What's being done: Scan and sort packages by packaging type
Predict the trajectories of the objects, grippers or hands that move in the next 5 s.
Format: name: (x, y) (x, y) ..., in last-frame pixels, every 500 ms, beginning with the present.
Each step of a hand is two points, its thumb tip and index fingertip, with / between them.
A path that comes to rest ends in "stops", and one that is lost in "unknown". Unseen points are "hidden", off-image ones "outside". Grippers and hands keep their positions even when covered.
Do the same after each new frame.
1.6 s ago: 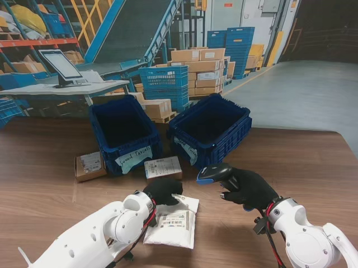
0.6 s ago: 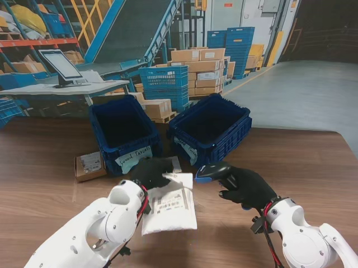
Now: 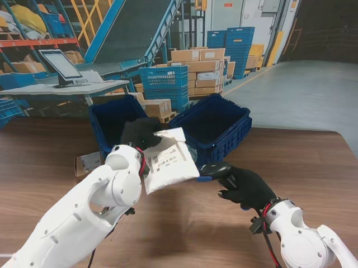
white padded mailer: (168, 160) (179, 142) (192, 128) (203, 122) (206, 121) (206, 122) (206, 125) (206, 125) (205, 124) (209, 121) (218, 118)
black and blue barcode scanner: (225, 181) (228, 182) (232, 183) (238, 184) (240, 186) (241, 187) (240, 187) (237, 185) stops
blue plastic crate: (210, 131) (210, 131) (210, 131) (210, 131) (210, 131) (210, 131) (210, 131) (210, 131) (210, 131) (213, 130) (220, 128)
left hand: (161, 138)/(160, 127) (169, 123)/(168, 113) (180, 112)/(178, 101) (192, 107)/(189, 97) (199, 106)/(191, 96) (203, 104)/(190, 93) (209, 102)/(192, 91) (207, 112)/(194, 100) (205, 125)/(195, 113) (213, 128)/(203, 117) (222, 120)/(210, 111)
right hand: (219, 194)/(220, 181) (222, 194)/(223, 182) (226, 195)/(228, 183) (231, 196)/(233, 185) (233, 198)/(235, 187) (233, 199)/(235, 188) (232, 199)/(234, 188) (229, 197)/(232, 186) stops

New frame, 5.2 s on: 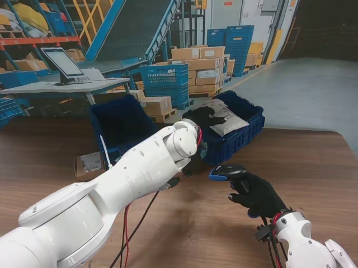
white padded mailer: (222, 118) (224, 130) stops
small cardboard box with white label: hidden (163, 170) (163, 170) (163, 170) (163, 170) (163, 170) (163, 170) (164, 172) (165, 177) (167, 182) (167, 184)
black and blue barcode scanner: (237, 185) (235, 184) (232, 181) (229, 179) stops
left hand: (225, 120)/(214, 111) (223, 113)/(210, 102) (207, 116)/(196, 103) (192, 133)/(185, 120) (184, 143)/(180, 128) (181, 154)/(177, 139) (179, 166)/(175, 149) (178, 174)/(175, 157) (180, 180)/(176, 162) (181, 185)/(178, 166) (181, 183)/(176, 164)
right hand: (229, 197)/(232, 185) (227, 196)/(230, 185) (224, 193)/(227, 182) (221, 191)/(224, 180) stops

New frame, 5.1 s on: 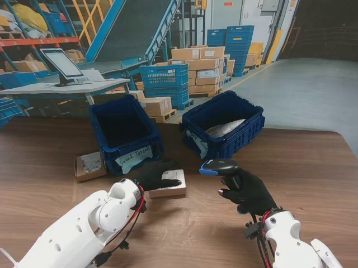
small cardboard box with white label: (167, 184) (167, 184) (167, 183) (168, 182) (168, 188) (166, 190) (163, 191) (163, 202) (169, 208) (175, 206) (176, 202)
left hand: (181, 183)/(175, 164) (173, 190)/(172, 166) (169, 192)/(163, 169) (171, 194)/(167, 169) (170, 200)/(168, 174) (166, 204)/(168, 175) (162, 205)/(164, 175) (161, 216)/(164, 184) (167, 224)/(170, 190) (174, 221)/(177, 188) (176, 216)/(178, 186)
right hand: (219, 192)/(223, 181) (219, 192)/(222, 181) (219, 193)/(223, 181) (220, 193)/(224, 182) (220, 192)/(223, 181) (220, 192)/(223, 181) (218, 192)/(221, 181) (215, 193)/(219, 182) (214, 194)/(218, 183) (214, 196)/(217, 185) (214, 197)/(218, 186)

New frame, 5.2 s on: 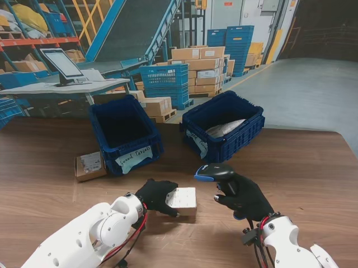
black and blue barcode scanner: (224, 185) (225, 185) (221, 179) (215, 174) (202, 184) (191, 195) (188, 197) (185, 194) (192, 189) (198, 183) (211, 174)
left hand: (178, 215)/(178, 185) (182, 212)/(181, 183) (172, 196)/(166, 170) (161, 185)/(153, 163) (155, 190)/(148, 169) (153, 192)/(146, 172) (152, 193)/(146, 173) (152, 193)/(145, 173) (155, 196)/(150, 175) (159, 199)/(154, 178) (169, 206)/(165, 180)
right hand: (215, 198)/(218, 186) (217, 198)/(220, 186) (214, 192)/(216, 181) (211, 189)/(212, 177) (202, 199)/(199, 187) (193, 208)/(190, 197) (190, 209)/(186, 198) (187, 205)/(184, 195) (193, 201)/(190, 190) (198, 197)/(195, 186) (208, 188)/(208, 177)

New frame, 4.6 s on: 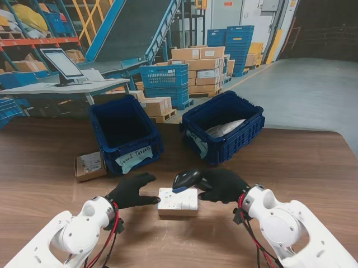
small cardboard box with white label: (178, 202) (178, 202) (178, 202) (179, 199) (179, 198) (178, 197) (174, 197) (163, 177) (145, 149) (129, 123) (122, 110)
black and blue barcode scanner: (199, 183) (214, 172) (221, 170) (222, 172) (223, 173) (223, 173) (220, 174) (215, 175) (209, 174) (204, 172) (200, 169)
left hand: (159, 200)/(155, 178) (171, 208)/(168, 180) (177, 212)/(175, 180) (179, 211)/(177, 179) (179, 211)/(178, 179) (178, 212)/(177, 180) (174, 212)/(171, 179) (162, 194)/(157, 163) (148, 164)/(134, 134) (135, 135)/(115, 108) (130, 119)/(107, 95)
right hand: (199, 196)/(196, 185) (210, 187)/(211, 175) (216, 185)/(217, 174) (217, 187)/(219, 175) (218, 187)/(219, 175) (217, 188)/(219, 176) (215, 189)/(217, 177) (210, 190)/(211, 178) (205, 189)/(206, 178) (199, 187)/(200, 176) (195, 184)/(196, 173)

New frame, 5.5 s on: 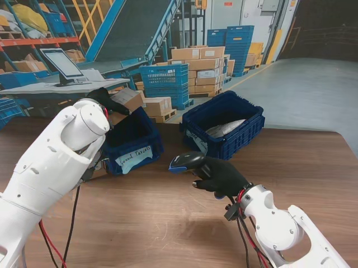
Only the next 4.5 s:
small cardboard box with white label: (121, 107) (120, 110) (120, 111) (125, 129) (123, 137) stops
black and blue barcode scanner: (198, 169) (199, 169) (200, 169) (201, 168) (203, 169) (203, 167) (197, 165) (191, 164) (186, 164) (186, 163)
left hand: (129, 113)/(106, 90) (127, 116)/(106, 93) (129, 112)/(107, 94) (133, 113)/(113, 97) (132, 111)/(113, 97) (109, 123)/(91, 104) (90, 147)/(75, 131) (82, 164)/(69, 151) (87, 167)/(74, 154) (92, 167)/(81, 153)
right hand: (194, 184)/(195, 173) (194, 183)/(195, 173) (195, 184)/(196, 173) (197, 183)/(198, 172) (198, 184)/(199, 172) (198, 181)/(200, 171) (193, 180)/(194, 169) (187, 179)/(188, 167) (182, 179)/(184, 167) (182, 178)/(184, 167)

